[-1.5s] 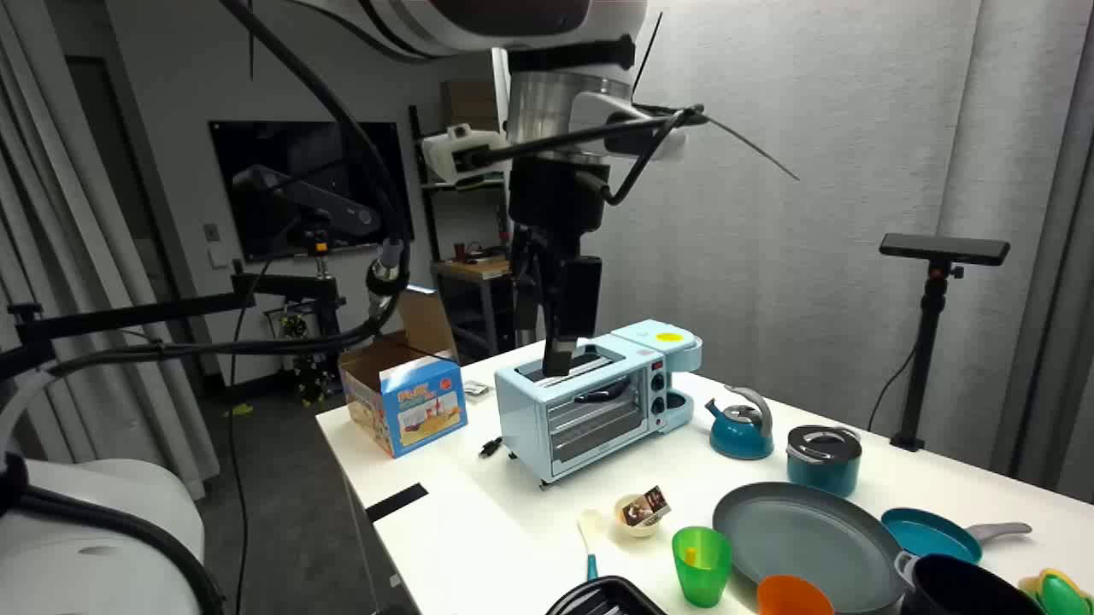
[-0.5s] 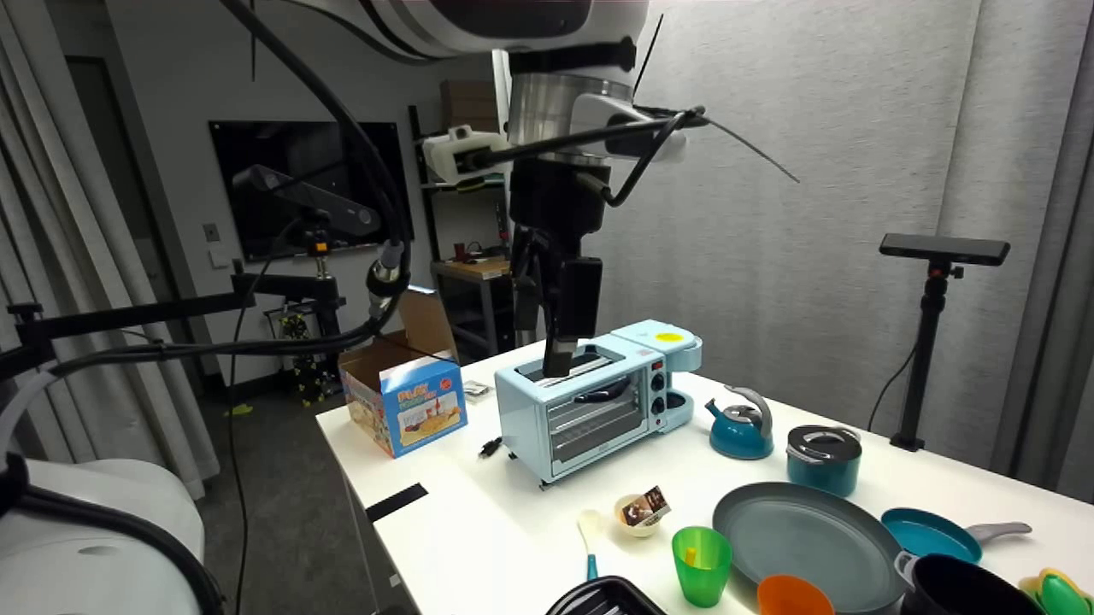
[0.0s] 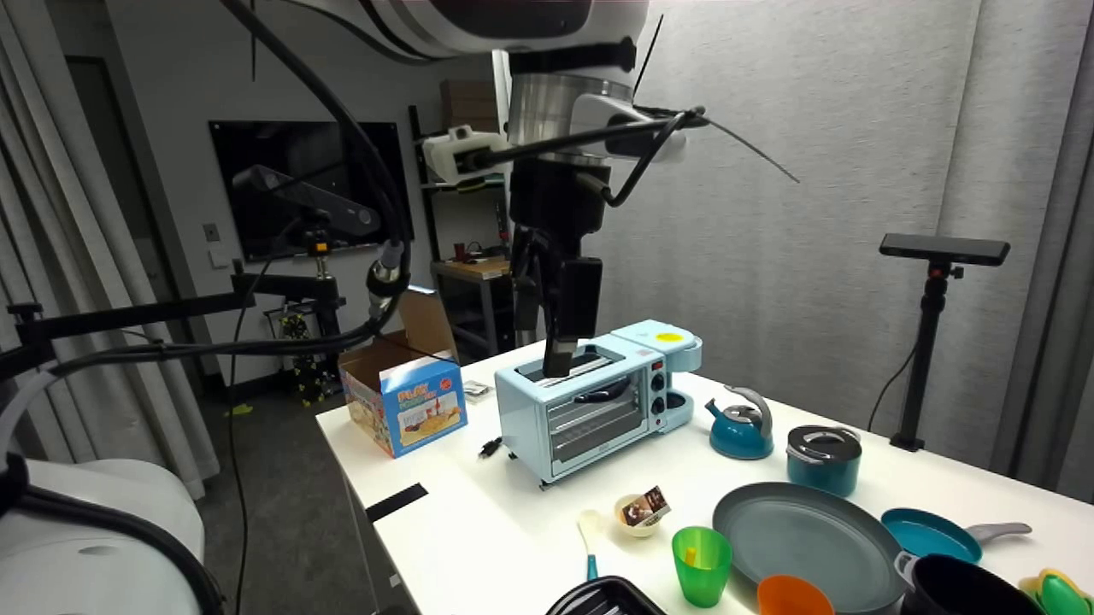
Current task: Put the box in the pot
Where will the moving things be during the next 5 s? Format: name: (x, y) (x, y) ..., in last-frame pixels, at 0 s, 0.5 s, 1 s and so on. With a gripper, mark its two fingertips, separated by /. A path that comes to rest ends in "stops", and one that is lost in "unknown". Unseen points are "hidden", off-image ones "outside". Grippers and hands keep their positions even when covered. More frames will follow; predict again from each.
gripper: (558, 375)/(529, 333) (558, 375)/(529, 333) (558, 376)/(529, 333) (574, 385)/(544, 344) (622, 390)/(583, 353) (647, 405)/(603, 372) (642, 427)/(598, 397) (641, 451)/(596, 422) (640, 453)/(595, 425) (641, 458)/(596, 429) (646, 468)/(602, 438)

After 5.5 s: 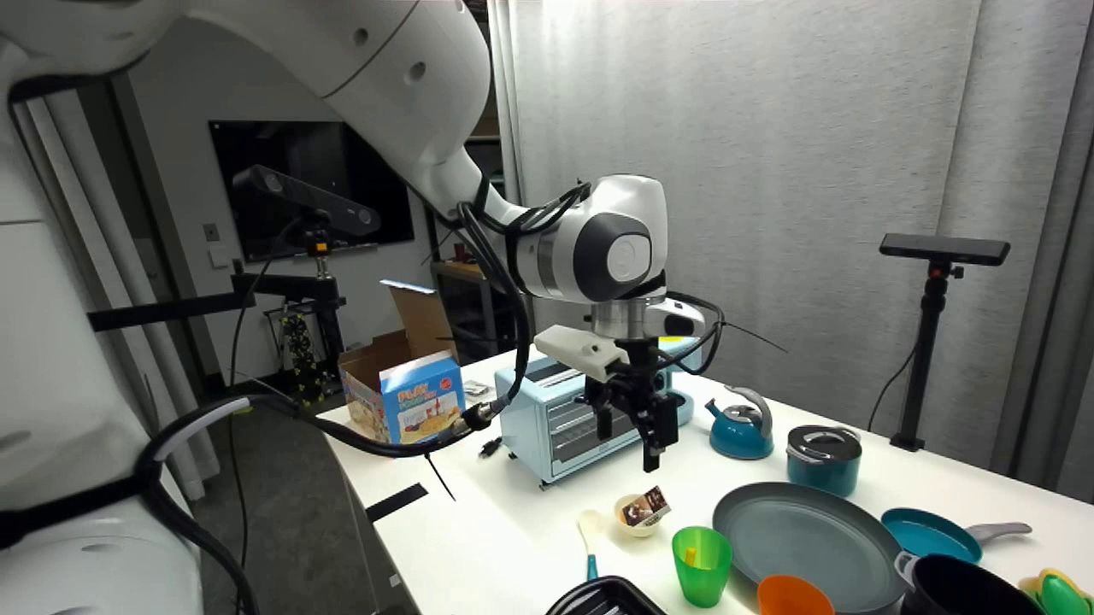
small brown box: (644, 509) (644, 509) (644, 509) (644, 509) (644, 509) (644, 509) (644, 509) (645, 509) (646, 508) (647, 500) (658, 472)
gripper: (651, 468)/(608, 440) (652, 473)/(611, 444) (663, 480)/(623, 452) (678, 491)/(640, 462) (677, 509)/(641, 479) (670, 511)/(638, 480) (668, 511)/(640, 476) (663, 519)/(639, 484) (657, 518)/(642, 497) (657, 513)/(643, 492) (669, 482)/(654, 462)

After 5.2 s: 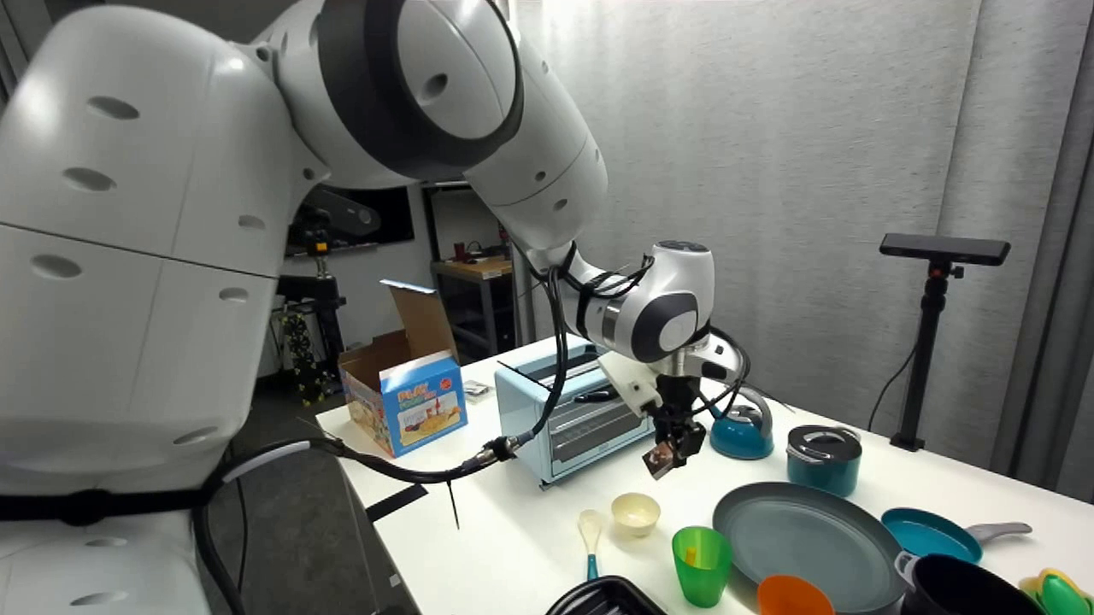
small brown box: (665, 456) (697, 422) (747, 391) (795, 391) (842, 390) (884, 392) (905, 415) (924, 447) (933, 479) (938, 502) (947, 510)
gripper: (679, 465)/(664, 445) (713, 431)/(696, 410) (768, 400)/(749, 376) (835, 381)/(811, 354) (890, 393)/(861, 362) (917, 406)/(887, 372) (941, 435)/(909, 399) (960, 469)/(927, 431) (973, 502)/(938, 461) (973, 528)/(939, 486) (983, 536)/(948, 494)

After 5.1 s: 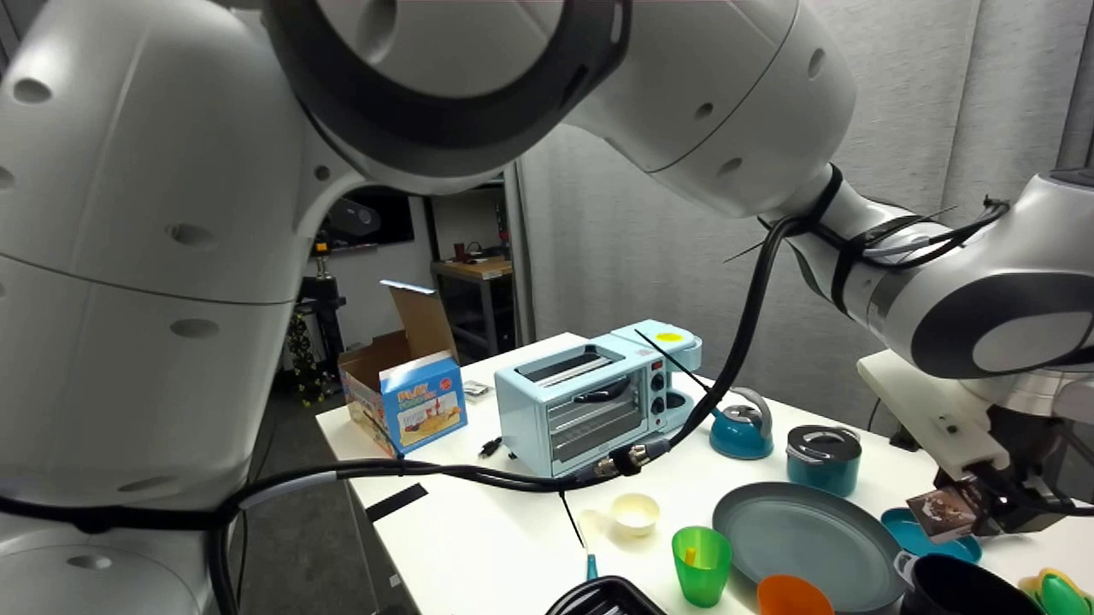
small brown box: (949, 511) (965, 517) (985, 528) hidden hidden hidden hidden hidden hidden hidden hidden
gripper: (984, 537)/(949, 495) (1005, 543)/(967, 500) (1025, 553)/(985, 510) (1033, 563)/(983, 512) (1048, 571)/(974, 497) (1034, 564)/(962, 493) (980, 544)/(917, 479) (903, 530)/(848, 473) (842, 516)/(791, 467) (796, 511)/(749, 465) (762, 507)/(715, 464)

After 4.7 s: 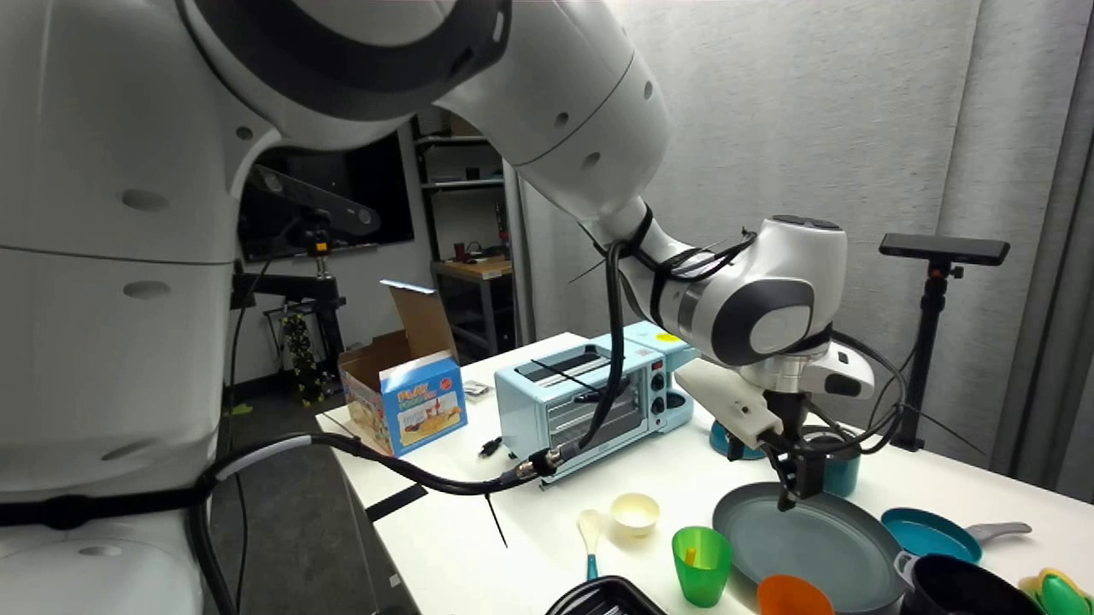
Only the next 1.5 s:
gripper: (785, 508)/(738, 463) (752, 508)/(705, 465) (739, 508)/(693, 465) (739, 508)/(693, 465)

